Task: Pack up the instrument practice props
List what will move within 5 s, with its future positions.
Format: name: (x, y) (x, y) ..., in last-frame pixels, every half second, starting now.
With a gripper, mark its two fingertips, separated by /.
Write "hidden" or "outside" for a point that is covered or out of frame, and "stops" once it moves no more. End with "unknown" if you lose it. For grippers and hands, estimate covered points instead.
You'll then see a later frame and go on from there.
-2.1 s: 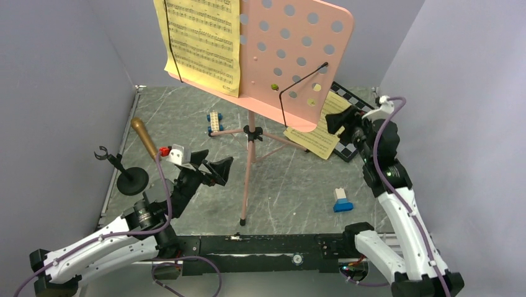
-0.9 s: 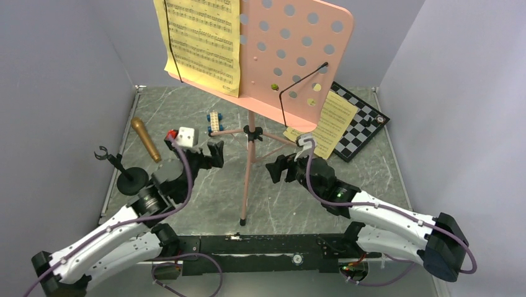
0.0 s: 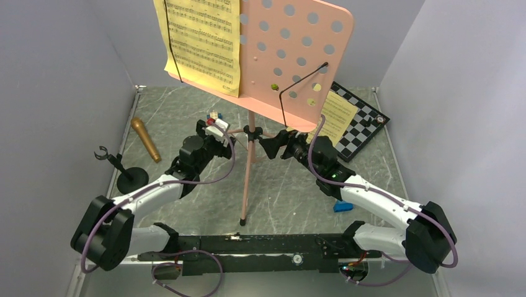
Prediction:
pink music stand: (256, 82) (256, 82) (254, 81) (251, 79) (248, 76) (235, 75) (228, 75) stops
yellow music sheet: (201, 40) (201, 40) (199, 39) (196, 40) (193, 43) (180, 45) (173, 46) stops
robot's left gripper: (215, 127)/(235, 138) (228, 118)/(244, 130) (236, 125)/(240, 129) (235, 125)/(239, 128) (229, 131)/(234, 134) (216, 135)/(221, 137) (213, 137)/(218, 139) (202, 142)/(220, 148) (182, 152)/(207, 154) (149, 140)/(174, 143) (129, 98)/(160, 101)
robot's right gripper: (260, 140)/(277, 135) (254, 137)/(270, 131) (249, 130)/(265, 124) (246, 125)/(262, 117) (240, 118)/(253, 110) (230, 119)/(240, 110) (232, 120)/(246, 111) (263, 130)/(281, 124) (255, 182)/(274, 164) (228, 164)/(251, 139) (213, 106)/(241, 90)

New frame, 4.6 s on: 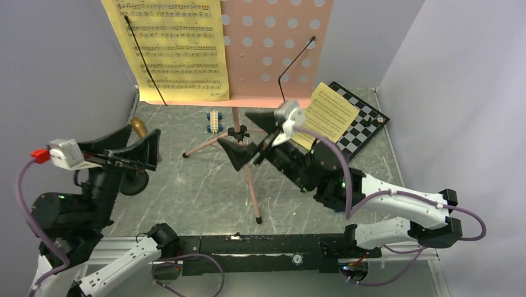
robot's left gripper: (133, 124)/(159, 128) (128, 88)/(160, 91) (133, 81)/(165, 84) (144, 81)/(164, 83) (148, 78)/(168, 80) (154, 75)/(164, 75) (157, 75)/(157, 75) (149, 74)/(166, 75) (160, 73)/(160, 73) (155, 83)/(155, 83) (156, 86)/(156, 86)
robot's right gripper: (218, 136)/(245, 112) (207, 107)/(235, 92) (199, 100)/(228, 89) (197, 98)/(218, 89) (206, 94)/(209, 93) (208, 94)/(208, 94) (208, 94)/(208, 94) (208, 95)/(208, 95) (207, 96)/(207, 96) (212, 97)/(212, 97) (227, 87)/(227, 87)

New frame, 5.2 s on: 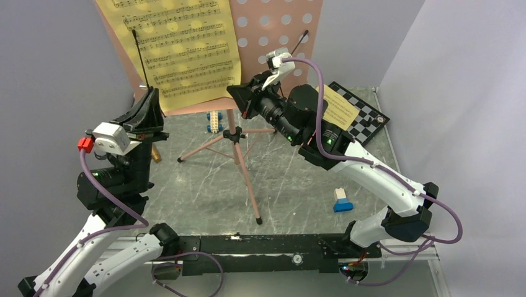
yellow music sheet: (178, 49) (184, 49) (183, 49) (181, 49) (181, 48) (181, 48) (181, 49) (179, 50) (177, 52) (216, 48) (316, 83)
robot's left gripper: (157, 86)/(157, 86) (153, 86)/(160, 88) (128, 74)/(153, 79) (147, 56)/(159, 58) (155, 58)/(155, 58) (142, 65)/(151, 66) (146, 57)/(151, 58) (147, 65)/(147, 65) (143, 72)/(143, 72) (143, 71)/(143, 71) (140, 71)/(160, 75)
robot's right gripper: (229, 86)/(229, 86) (234, 85)/(234, 85) (231, 87)/(231, 87) (229, 88)/(229, 88) (228, 89)/(228, 89) (228, 89)/(228, 89) (228, 89)/(228, 89) (227, 91)/(227, 91) (229, 93)/(229, 93) (265, 89)/(265, 89) (353, 117)/(353, 117)

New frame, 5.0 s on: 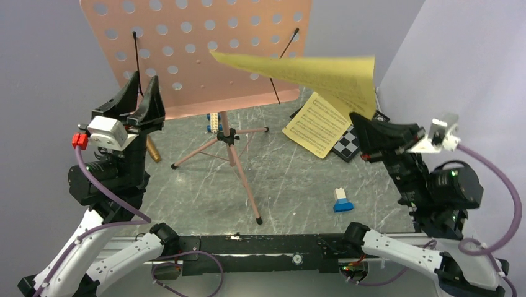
yellow music sheet: (321, 76) (277, 146) (283, 174) (302, 126) (315, 97) (324, 93) (327, 111) (322, 120) (317, 130) stops
yellow music sheet: (321, 120) (321, 120) (321, 120) (321, 120) (321, 121) (326, 131) stops
robot's left gripper: (140, 71)/(157, 74) (109, 82)/(152, 91) (115, 108)/(150, 113) (129, 116)/(156, 119) (142, 117)/(167, 118) (149, 115)/(175, 116) (160, 121)/(186, 122) (164, 127)/(188, 128) (164, 132)/(188, 131) (176, 139)/(200, 141) (200, 144)/(222, 148)
robot's right gripper: (350, 110)/(350, 110) (330, 152)/(330, 152) (319, 150)/(319, 150) (326, 105)/(326, 105) (333, 91)/(333, 91) (326, 89)/(326, 89) (327, 124)/(327, 124) (323, 145)/(326, 150) (308, 118)/(322, 127) (297, 130)/(316, 134) (268, 147)/(281, 145)

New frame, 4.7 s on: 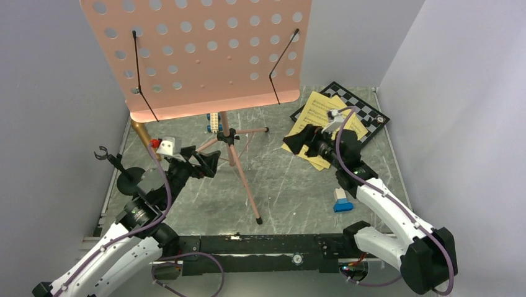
robot's left gripper: (196, 146)/(219, 150) (204, 131)/(226, 136) (205, 105)/(228, 112) (220, 101)/(231, 107) (223, 104)/(226, 106) (221, 105)/(225, 107) (221, 105)/(225, 107) (229, 103)/(233, 105) stops
robot's right gripper: (284, 138)/(300, 139) (260, 144)/(271, 143) (254, 137)/(263, 137) (250, 135)/(259, 136) (232, 133)/(240, 137) (228, 136)/(233, 142) (229, 135)/(232, 139) (239, 134)/(243, 132) (243, 133)/(249, 130) (242, 133)/(246, 142) (238, 127)/(240, 137)

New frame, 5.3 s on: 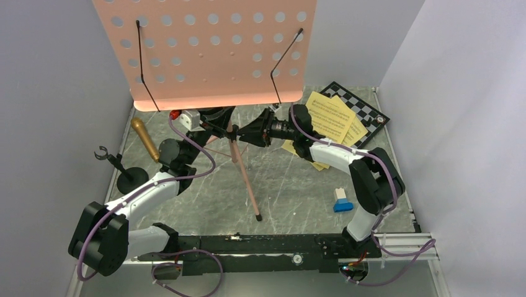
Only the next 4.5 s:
robot's right gripper: (238, 131)/(239, 138) (236, 132)/(237, 138) (234, 133)/(236, 138) (235, 134)/(238, 136) (237, 137)/(241, 135) (241, 124)/(249, 127) (236, 130)/(239, 134) (238, 132)/(238, 132) (238, 133)/(238, 133) (238, 140)/(239, 140)

